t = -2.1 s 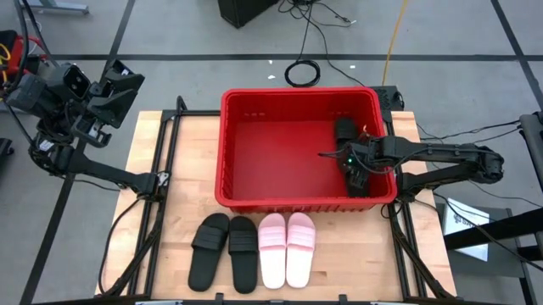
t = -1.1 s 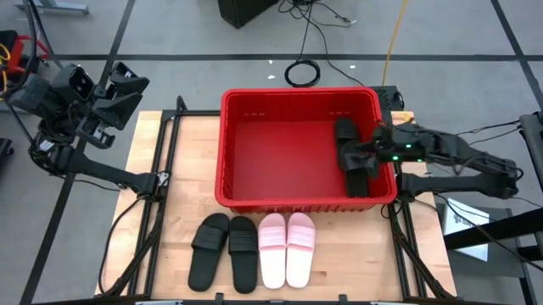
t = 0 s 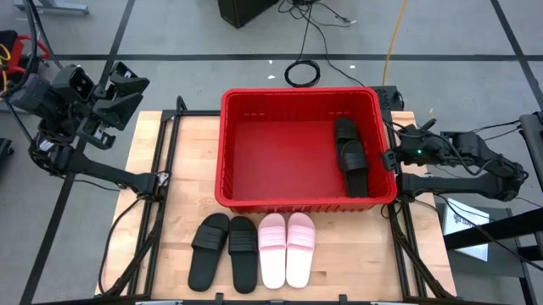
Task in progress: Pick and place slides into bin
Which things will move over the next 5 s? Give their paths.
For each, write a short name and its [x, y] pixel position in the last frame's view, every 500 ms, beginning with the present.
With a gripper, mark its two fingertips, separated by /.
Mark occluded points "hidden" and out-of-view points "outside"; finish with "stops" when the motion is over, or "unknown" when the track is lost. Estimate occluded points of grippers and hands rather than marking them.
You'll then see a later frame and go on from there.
red plastic bin: [304, 149] [300, 149] [289, 149] [283, 148] stops
black slide sandal: [351, 158] [349, 156] [340, 158] [335, 159] stops
robot's left gripper: [149, 81]/[143, 96] [151, 83]/[145, 98] [152, 84]/[146, 98] [152, 84]/[146, 98] [152, 84]/[146, 98] [152, 86]/[145, 101] [151, 94]/[141, 110] [147, 100]/[136, 115] [150, 107]/[135, 120] [172, 130]/[155, 142] [143, 123]/[122, 136]
robot's right gripper: [377, 154]/[386, 150] [374, 157]/[383, 154] [357, 160]/[366, 158] [356, 159]/[365, 158] [361, 151]/[368, 151] [371, 117]/[371, 116] [380, 109]/[370, 104] [360, 132]/[347, 124] [375, 164]/[359, 150] [389, 207]/[369, 184] [346, 237]/[329, 212]

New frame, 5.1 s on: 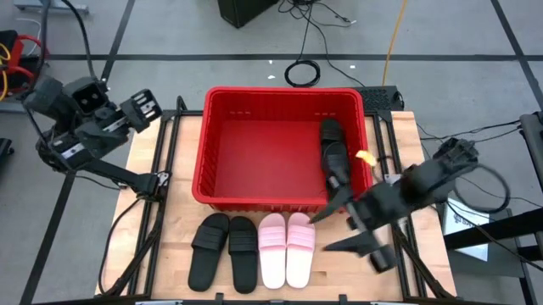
pink slide sandal: [300, 249] [300, 249] [300, 249] [300, 249] [300, 249] [300, 249] [303, 262] [295, 244] [282, 205] [268, 166] [273, 149]
robot's left gripper: [135, 126]/[113, 140] [119, 134]/[96, 147] [128, 142]/[105, 155] [127, 144]/[104, 156] [127, 144]/[104, 156] [127, 143]/[104, 155] [127, 143]/[105, 156] [127, 144]/[105, 157] [122, 153]/[99, 165] [130, 141]/[109, 155] [141, 118]/[124, 132]
robot's right gripper: [324, 245]/[311, 220] [275, 275]/[271, 256] [279, 264]/[279, 248] [290, 257]/[289, 244] [302, 244]/[303, 232] [306, 235]/[307, 232] [304, 238]/[304, 238] [289, 249]/[289, 249] [250, 220]/[250, 220] [244, 151]/[244, 150] [288, 106]/[289, 106]

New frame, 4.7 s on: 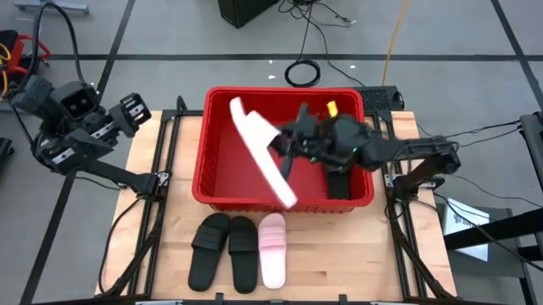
pink slide sandal: [262, 151] [279, 147] [297, 144] [307, 146] [308, 142] [308, 142] [308, 144] [308, 146] stops
robot's left gripper: [134, 133]/[114, 147] [145, 109]/[129, 124] [148, 103]/[135, 118] [152, 99]/[141, 114] [153, 97]/[142, 111] [153, 93]/[142, 107] [153, 91]/[142, 106] [153, 92]/[142, 106] [154, 95]/[142, 109] stops
robot's right gripper: [257, 128]/[257, 128] [301, 104]/[301, 103] [305, 117]/[305, 117] [313, 129]/[313, 129] [312, 123]/[312, 123] [309, 128]/[309, 128] [308, 132]/[308, 132] [308, 132]/[309, 132] [307, 136]/[310, 130] [303, 142]/[307, 134] [307, 135]/[312, 126]

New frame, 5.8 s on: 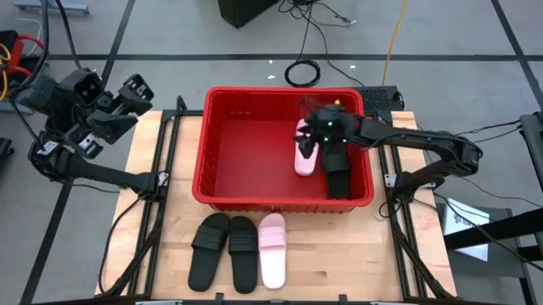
robot's left gripper: [150, 105]/[137, 119] [147, 106]/[132, 119] [145, 112]/[129, 126] [139, 131]/[118, 144] [143, 134]/[122, 146] [142, 138]/[121, 150] [144, 139]/[124, 151] [146, 141]/[126, 153] stops
robot's right gripper: [291, 136]/[296, 129] [282, 118]/[284, 114] [307, 136]/[299, 128] [322, 176]/[314, 163] [279, 224]/[273, 205] [257, 241]/[260, 225] [265, 257]/[268, 245] [272, 252]/[275, 241] [277, 239]/[281, 230] [275, 233]/[276, 233] [276, 240]/[276, 240]

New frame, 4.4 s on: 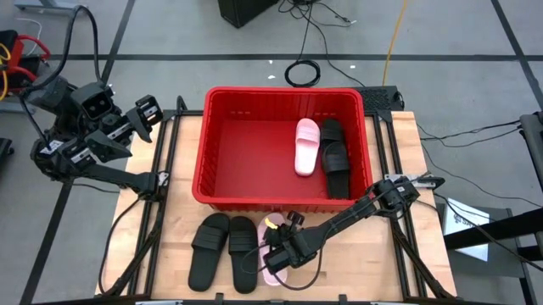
pink slide sandal: [272, 248] [274, 254] [277, 264] [273, 274] [259, 254] [253, 201] [267, 149] [291, 156] [302, 168] [309, 167] [309, 168]
robot's left gripper: [146, 141]/[127, 154] [147, 141]/[128, 154] [147, 141]/[128, 154] [147, 141]/[128, 154] [147, 141]/[128, 154] [145, 136]/[126, 149] [146, 133]/[127, 147] [147, 133]/[129, 146] [151, 126]/[134, 141] stops
robot's right gripper: [275, 233]/[276, 231] [276, 239]/[276, 239] [278, 243]/[278, 243] [268, 260]/[268, 260] [239, 240]/[239, 240] [244, 167]/[244, 166] [277, 123]/[277, 123] [296, 138]/[296, 137] [310, 151]/[310, 151] [315, 148]/[315, 147] [313, 153]/[315, 151]

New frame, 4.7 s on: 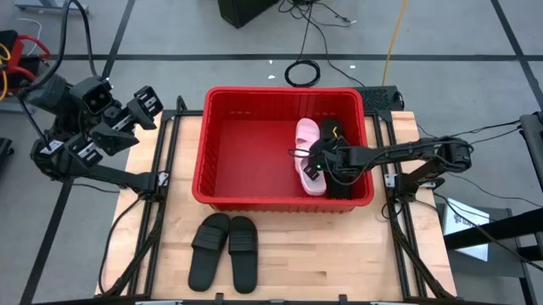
robot's left gripper: [151, 126]/[134, 140] [151, 126]/[134, 140] [149, 129]/[131, 142] [143, 129]/[124, 142] [121, 134]/[100, 148] [105, 151]/[80, 163] [88, 196]/[59, 203] [100, 237]/[73, 243] [157, 270]/[139, 282] [188, 266]/[179, 279] [201, 253]/[195, 264]
robot's right gripper: [316, 149]/[316, 149] [312, 154]/[316, 151] [314, 156]/[321, 149] [310, 152]/[318, 144] [292, 132]/[297, 125] [313, 128]/[310, 120] [316, 163]/[308, 151] [289, 185]/[283, 170] stops

